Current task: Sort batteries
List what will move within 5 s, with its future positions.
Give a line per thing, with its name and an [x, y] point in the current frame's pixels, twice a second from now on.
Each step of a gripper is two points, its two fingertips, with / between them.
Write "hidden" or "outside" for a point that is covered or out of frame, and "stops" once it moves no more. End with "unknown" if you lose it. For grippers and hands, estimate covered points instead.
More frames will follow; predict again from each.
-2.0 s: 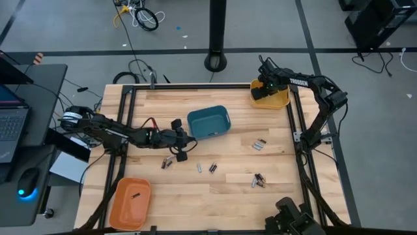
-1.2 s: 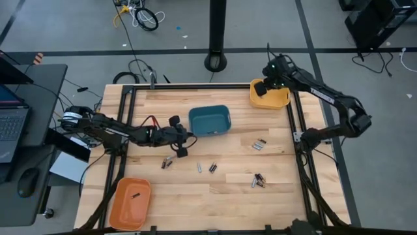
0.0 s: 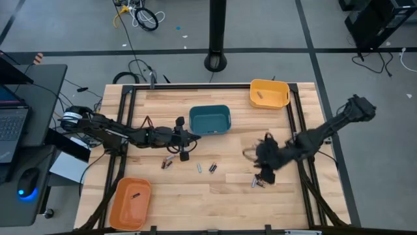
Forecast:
black and copper battery: [261, 185] hidden hidden hidden hidden hidden hidden hidden hidden [210, 151] [209, 151]
robot's left gripper: [201, 137]/[201, 137] [201, 138]/[201, 138] [201, 138]/[201, 138] [201, 138]/[201, 138] [201, 138]/[201, 138] [201, 138]/[201, 139] [202, 141]/[202, 141] [203, 143]/[203, 143] [204, 146]/[204, 148] [204, 144]/[203, 151] [206, 147]/[205, 155]
robot's right gripper: [255, 167]/[255, 163] [262, 189]/[263, 184] [263, 190]/[263, 186] [262, 189]/[263, 185] [263, 188]/[264, 185] [264, 188]/[264, 186] [263, 188]/[263, 186] [261, 188]/[261, 186] [238, 167]/[238, 166] [215, 155]/[215, 153] [210, 151]/[210, 149]

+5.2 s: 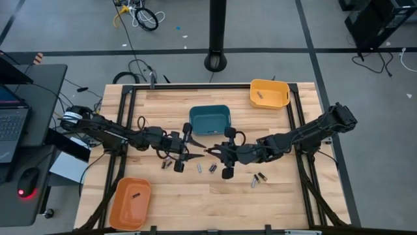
robot's left gripper: [206, 148]/[205, 156] [206, 148]/[205, 156] [215, 153]/[213, 160] [215, 156]/[213, 160] [210, 160]/[209, 162] [205, 159]/[205, 160] [183, 159]/[183, 161] [156, 187]/[156, 188] [137, 196]/[138, 197] stops
robot's right gripper: [209, 152]/[209, 149] [208, 151]/[209, 149] [209, 152]/[209, 150] [209, 153]/[209, 151] [208, 153]/[208, 152] [213, 150]/[214, 147] [217, 144]/[218, 144] stops

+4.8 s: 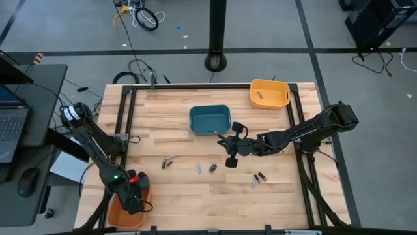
robot's left gripper: [139, 197]/[139, 198] [139, 201]/[139, 202] [139, 212]/[139, 213] [138, 211]/[138, 213] [138, 215]/[138, 217] [138, 217]/[138, 218] [138, 216]/[138, 217] [138, 213]/[138, 215] [139, 213]/[138, 215] [141, 205]/[141, 205] [157, 179]/[157, 179]

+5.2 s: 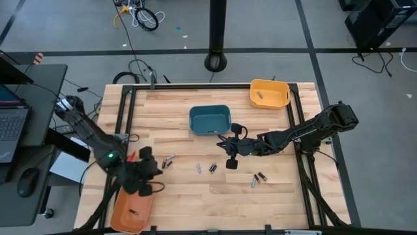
robot's left gripper: [163, 172]/[163, 172] [182, 161]/[182, 161] [188, 148]/[188, 148] [189, 138]/[189, 138] [189, 129]/[189, 129] [190, 132]/[190, 132] [190, 148]/[190, 148] [187, 160]/[187, 160] [193, 167]/[193, 167] [194, 166]/[194, 166] [195, 162]/[195, 162]
robot's right gripper: [217, 144]/[217, 144] [223, 144]/[223, 144] [222, 142]/[223, 141] [218, 132]/[218, 131] [219, 117]/[219, 117] [214, 116]/[214, 115] [211, 131]/[211, 131] [214, 143]/[214, 142] [220, 152]/[220, 151] [224, 153]/[224, 153] [225, 148]/[225, 148]

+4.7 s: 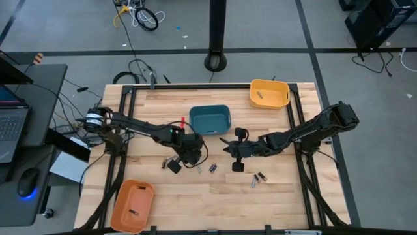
black and copper battery: [212, 167] [212, 167] [212, 167] [212, 167] [212, 167] [212, 167] [212, 167] [215, 166] [224, 164] [235, 160] [246, 156]
black and copper battery: [214, 169] [214, 169] [214, 169] [214, 169] [214, 169] [214, 169] [214, 169] [218, 169] [235, 164] [259, 156] [283, 148]
robot's left gripper: [193, 162]/[193, 162] [197, 164]/[196, 165] [200, 163]/[196, 166] [198, 164]/[195, 166] [196, 166]/[195, 167] [196, 167]/[195, 167] [198, 166]/[198, 166] [201, 166]/[201, 167] [203, 165]/[202, 166] [199, 165]/[199, 165] [193, 149]/[193, 150]
robot's right gripper: [224, 150]/[224, 150] [225, 147]/[225, 147] [226, 146]/[226, 146] [225, 146]/[225, 146] [226, 147]/[226, 146] [220, 151]/[220, 150] [216, 163]/[216, 158] [216, 165]/[216, 159] [218, 164]/[217, 158] [219, 156]/[219, 150] [219, 155]/[219, 150]

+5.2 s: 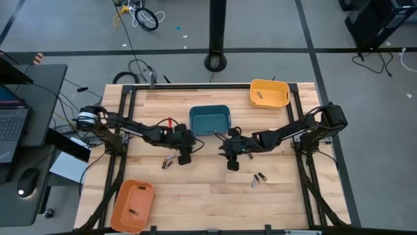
black and copper battery: [250, 155] [258, 152] [264, 151] hidden hidden [281, 143] [285, 141] stops
black and copper battery: hidden hidden hidden hidden [266, 133] [268, 129] [270, 124] [273, 119] [275, 116] hidden [277, 112]
silver battery: hidden hidden hidden hidden [264, 134] [267, 131] [269, 127] [271, 122] [272, 118] hidden [274, 114]
silver battery: hidden hidden hidden hidden [262, 137] [263, 135] [265, 132] [266, 128] [268, 125] hidden hidden
dark battery: [212, 132] [212, 132] [214, 131] [214, 131] [215, 121] [206, 116] stops
robot's left gripper: [192, 144]/[193, 147] [194, 136]/[195, 142] [195, 141]/[196, 145] [195, 150]/[195, 152] [202, 158]/[202, 159] [206, 158]/[205, 159] [208, 159]/[208, 160] [208, 158]/[208, 160] [210, 157]/[209, 160] [212, 149]/[211, 154] [212, 145]/[212, 147]
robot's right gripper: [219, 154]/[219, 149] [219, 154]/[219, 148] [219, 154]/[219, 148] [219, 155]/[219, 150] [213, 161]/[213, 156] [210, 162]/[210, 157] [210, 161]/[210, 157] [210, 160]/[210, 158] [211, 160]/[211, 158] [229, 140]/[229, 138] [258, 97]/[259, 96]

